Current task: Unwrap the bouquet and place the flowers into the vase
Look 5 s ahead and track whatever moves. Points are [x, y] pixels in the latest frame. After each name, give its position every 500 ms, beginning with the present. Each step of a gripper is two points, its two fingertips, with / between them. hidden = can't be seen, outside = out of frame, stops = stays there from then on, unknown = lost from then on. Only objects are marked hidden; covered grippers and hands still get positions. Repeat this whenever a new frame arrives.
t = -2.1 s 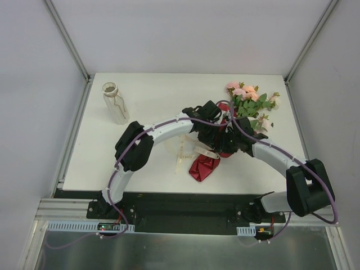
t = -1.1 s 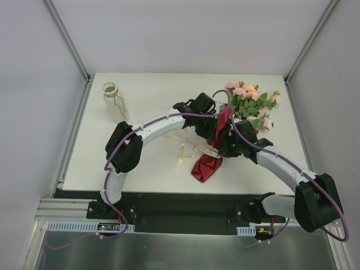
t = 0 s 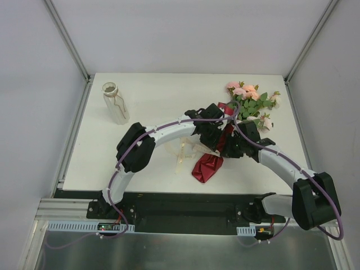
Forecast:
cream ribbon: [189, 150] [189, 149] [188, 147] [189, 147] [189, 146] [191, 145] [195, 145] [206, 138] [263, 118] [307, 157] [302, 149]
red and brown wrapping paper: [223, 142] [223, 142] [222, 141] [222, 143] [222, 141] [222, 137] [222, 136] stops
robot's left gripper: [215, 151]/[216, 151] [214, 147]/[214, 147] [212, 146]/[213, 146] [214, 147]/[214, 147] [209, 145]/[209, 145] [201, 137]/[209, 139] [215, 143]/[217, 145] [206, 159]/[207, 160] [208, 154]/[209, 155] [208, 150]/[209, 151] [192, 119]/[198, 122]
robot's right gripper: [221, 155]/[222, 155] [219, 148]/[221, 147] [216, 148]/[219, 147] [216, 153]/[218, 153] [223, 150]/[223, 150] [228, 143]/[228, 143] [225, 139]/[225, 139] [236, 124]/[236, 124] [314, 76]/[314, 76] outside [330, 46]/[330, 46]

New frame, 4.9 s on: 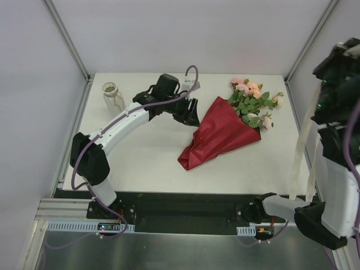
cream ribbon: [305, 149] [284, 148] [283, 158] [281, 162] [279, 166] [282, 168] stops
robot's left gripper: [194, 122]/[200, 124] [176, 115]/[183, 117] [170, 115]/[176, 118] [167, 118]/[175, 121] [168, 119]/[176, 123] [168, 123]/[177, 125] [168, 124]/[177, 125] [182, 131]/[191, 131] [197, 142]/[204, 142] [205, 150]/[211, 151] [208, 158]/[214, 162]
robot's right gripper: [338, 45]/[338, 45] outside outside [292, 155]/[292, 155] [263, 140]/[269, 144] [252, 151]/[253, 152] [266, 162]/[267, 162] [248, 134]/[254, 136] [251, 139]/[257, 142] [251, 141]/[258, 143] [249, 121]/[256, 125]

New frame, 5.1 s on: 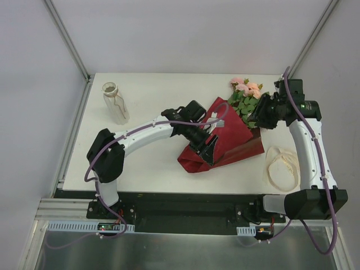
cream ribbon: [282, 167] [282, 167] [283, 167] [285, 168] [290, 170] stops
red and brown wrapping paper: [222, 138] [224, 148] [224, 151] [223, 150] stops
robot's left gripper: [207, 159]/[213, 164] [198, 147]/[204, 151] [187, 139]/[197, 142] [178, 133]/[189, 138] [171, 130]/[182, 135] [169, 129]/[181, 134] [167, 128]/[179, 134] stops
robot's right gripper: [248, 120]/[255, 124] [233, 161]/[239, 164] [221, 152]/[232, 159] [210, 142]/[220, 149] [184, 91]/[195, 95] [225, 121]/[237, 128] [208, 140]/[220, 148] [192, 119]/[203, 128] [214, 150]/[223, 159] [193, 113]/[202, 121] [209, 111]/[221, 116]

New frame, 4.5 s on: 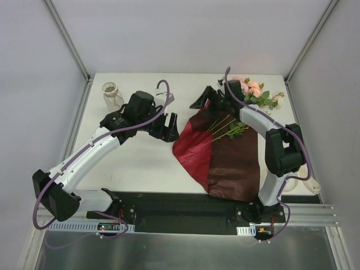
robot's left gripper: [167, 131]/[179, 137] [166, 131]/[179, 137] [171, 128]/[185, 132] [169, 130]/[182, 135] [167, 138]/[178, 145] [166, 144]/[176, 151] [164, 143]/[174, 151] [166, 143]/[176, 150] [204, 140]/[211, 151] [213, 141]/[215, 146] [206, 127]/[206, 127]
robot's right gripper: [191, 108]/[200, 115] [215, 114]/[226, 120] [205, 133]/[216, 139] [170, 100]/[181, 103] [209, 142]/[222, 147] [203, 141]/[214, 149] [174, 105]/[185, 110] [178, 114]/[192, 116] [244, 138]/[260, 147] [250, 152]/[266, 161] [237, 157]/[252, 166]

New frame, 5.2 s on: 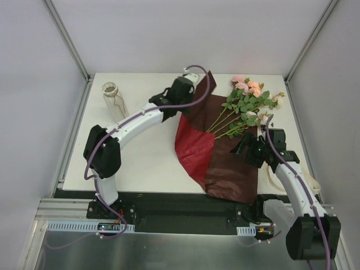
red and brown wrapping paper: [218, 143] [212, 138] [210, 140] [206, 142] [201, 143] stops
stem with two pink roses: [226, 109] [226, 109] [226, 109] [226, 109] [226, 109] [226, 109] [226, 109] [224, 100] [221, 85] [196, 98] [182, 106]
robot's left gripper: [188, 105]/[188, 105] [160, 108]/[175, 110] [145, 117]/[160, 122] [134, 117]/[150, 123] [130, 118]/[147, 124] [139, 130]/[153, 137] [140, 131]/[154, 139] [140, 132]/[154, 139] [147, 134]/[161, 141] [167, 129]/[178, 131] [185, 126]/[193, 128]
robot's right gripper: [230, 152]/[243, 160] [206, 143]/[217, 149] [188, 149]/[192, 149] [160, 176]/[171, 166] [181, 131]/[197, 129] [208, 111]/[216, 115] [212, 116]/[218, 120] [215, 121]/[216, 122] [216, 105]/[216, 105] [201, 130]/[201, 130] [196, 142]/[196, 142]

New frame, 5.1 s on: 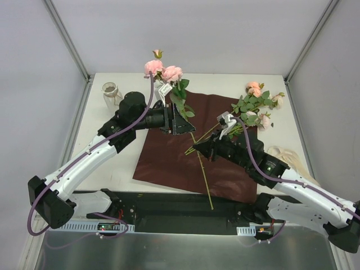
stem with two pink roses: [180, 107] [174, 94] [108, 32] [68, 10] [59, 9] [59, 14] [58, 19] [57, 24] [54, 27] [65, 25] [81, 44]
robot's left gripper: [188, 126]/[195, 127] [191, 121]/[191, 121] [138, 52]/[139, 53] [79, 18]/[80, 17] [80, 25]/[81, 24] [78, 28]/[79, 28] [78, 32]/[79, 32] [80, 40]/[81, 40] [76, 42]/[77, 42] [83, 43]/[84, 43] [81, 58]/[107, 55]
robot's right gripper: [194, 145]/[194, 145] [190, 147]/[194, 144] [207, 142]/[219, 138] [213, 144]/[226, 140] [211, 144]/[224, 141] [210, 145]/[222, 141] [207, 146]/[220, 142] [207, 146]/[219, 142] [206, 146]/[219, 142] stops

